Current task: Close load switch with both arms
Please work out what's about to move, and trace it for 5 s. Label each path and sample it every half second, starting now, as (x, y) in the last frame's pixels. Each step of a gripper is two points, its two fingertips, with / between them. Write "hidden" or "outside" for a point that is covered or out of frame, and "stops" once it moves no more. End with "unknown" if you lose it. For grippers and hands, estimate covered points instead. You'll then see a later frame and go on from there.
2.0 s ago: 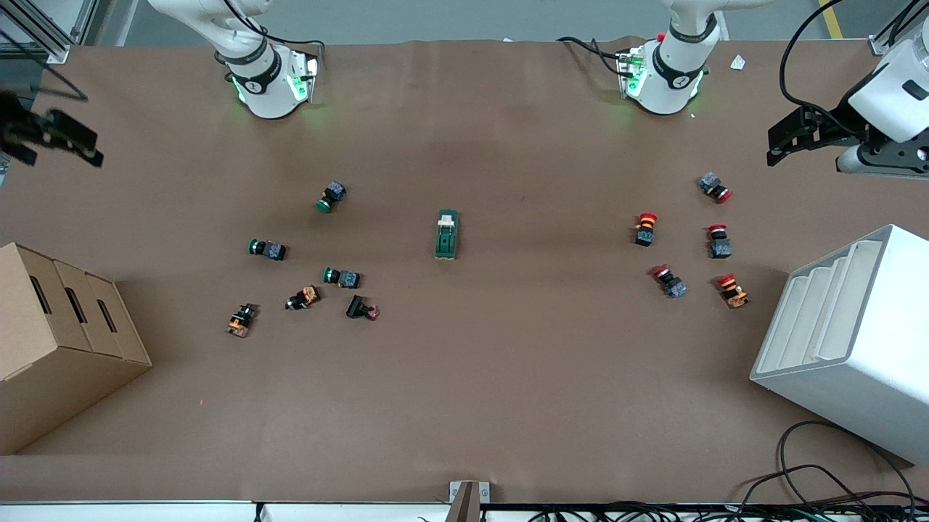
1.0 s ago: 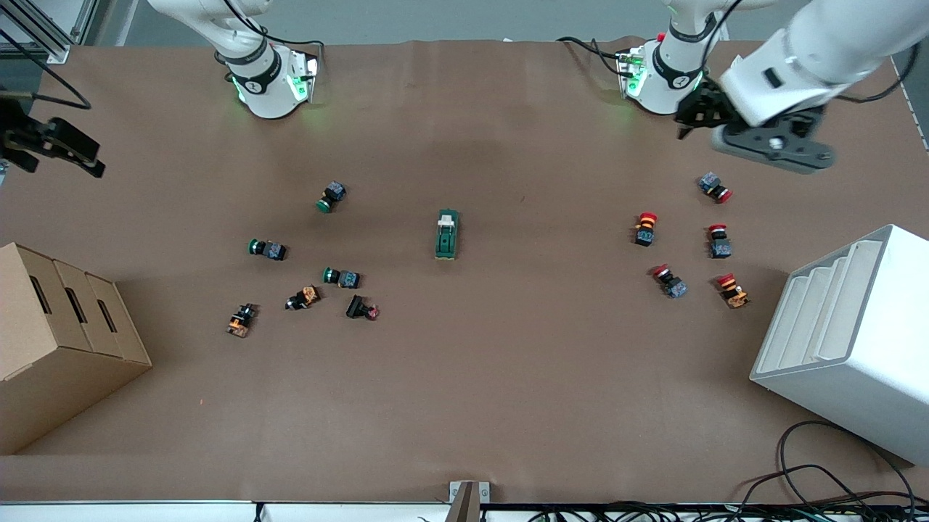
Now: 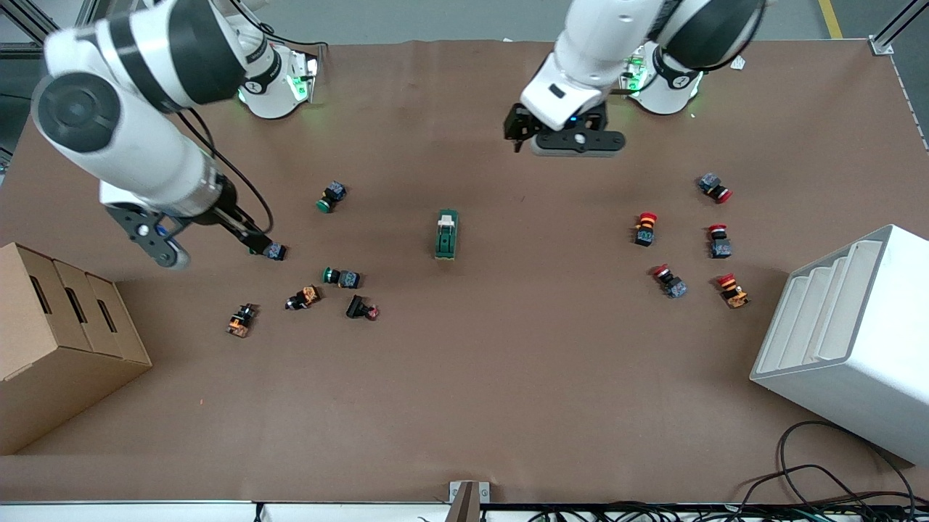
robot's left gripper: (515, 149)/(565, 149) (463, 144)/(507, 139) (431, 156)/(470, 146) (422, 170)/(458, 166) (422, 194)/(457, 191) (421, 211)/(456, 211) (427, 218)/(462, 218) stops
robot's right gripper: (230, 207)/(266, 243) (278, 234)/(306, 273) (316, 242)/(340, 279) (355, 241)/(377, 277) (397, 236)/(416, 271) (413, 230)/(433, 262) (421, 228)/(443, 255) (434, 213)/(462, 235) (436, 215)/(464, 235) (441, 218)/(468, 237) (443, 219)/(469, 240)

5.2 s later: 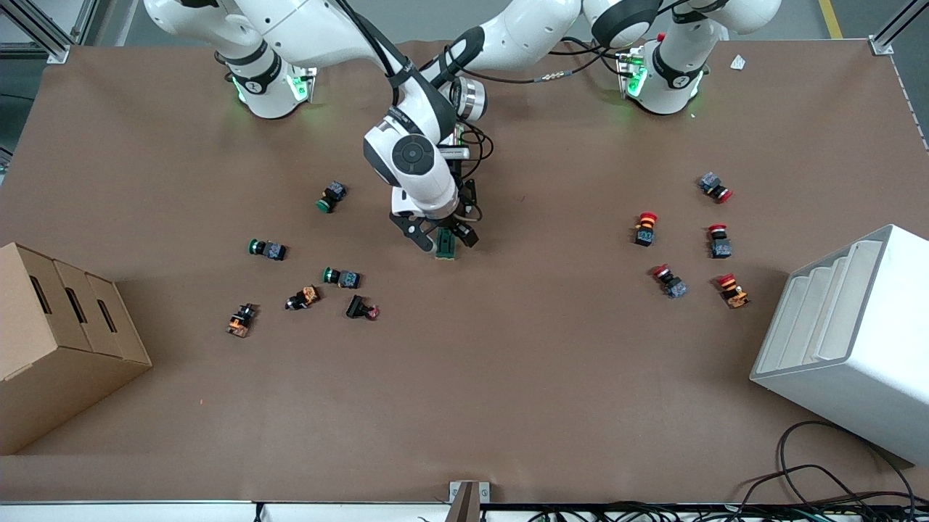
robot's left gripper: (429, 223)/(464, 223) (429, 223)/(464, 223) (429, 223)/(464, 223) (429, 223)/(464, 223) (429, 223)/(464, 223) (428, 225)/(463, 224) (424, 246)/(460, 244) (414, 249)/(455, 245) (436, 270)/(485, 267) (453, 278)/(505, 274) (503, 282)/(556, 280)
robot's right gripper: (442, 220)/(468, 242) (441, 231)/(467, 255) (442, 239)/(468, 264) (446, 251)/(471, 276) (440, 268)/(464, 294) (367, 308)/(396, 333) (248, 294)/(289, 308) (141, 261)/(191, 265) (117, 234)/(169, 238) (95, 195)/(149, 201) (62, 173)/(119, 177)

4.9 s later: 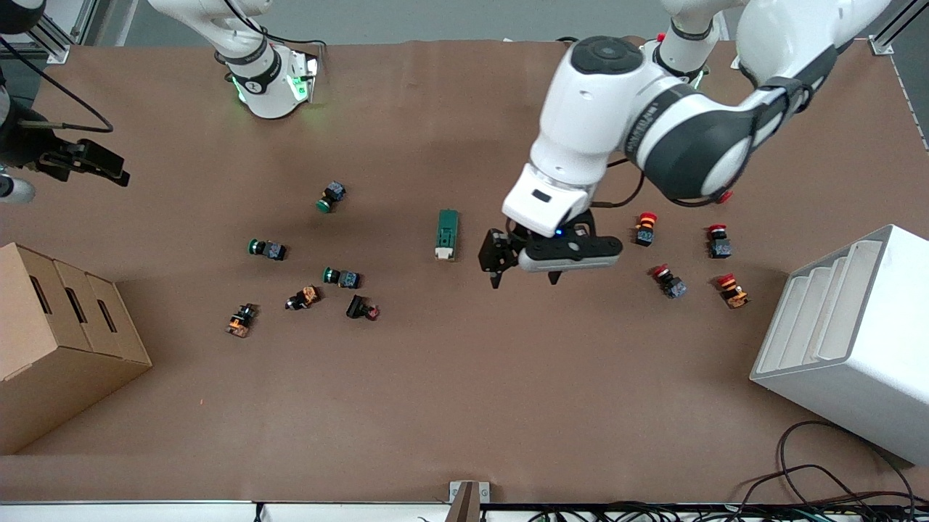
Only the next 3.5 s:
robot's left gripper: (496, 285)/(550, 281) (549, 267)/(603, 270) (657, 238)/(712, 255) (733, 191)/(798, 201) (798, 167)/(861, 169) (784, 146)/(846, 148) (760, 138)/(823, 143) (758, 145)/(823, 149)
robot's right gripper: (69, 176)/(125, 180) (34, 166)/(95, 171) (45, 179)/(105, 183) (56, 188)/(115, 190) (58, 188)/(117, 187) (47, 157)/(108, 156) (48, 158)/(110, 157) (54, 162)/(114, 160)

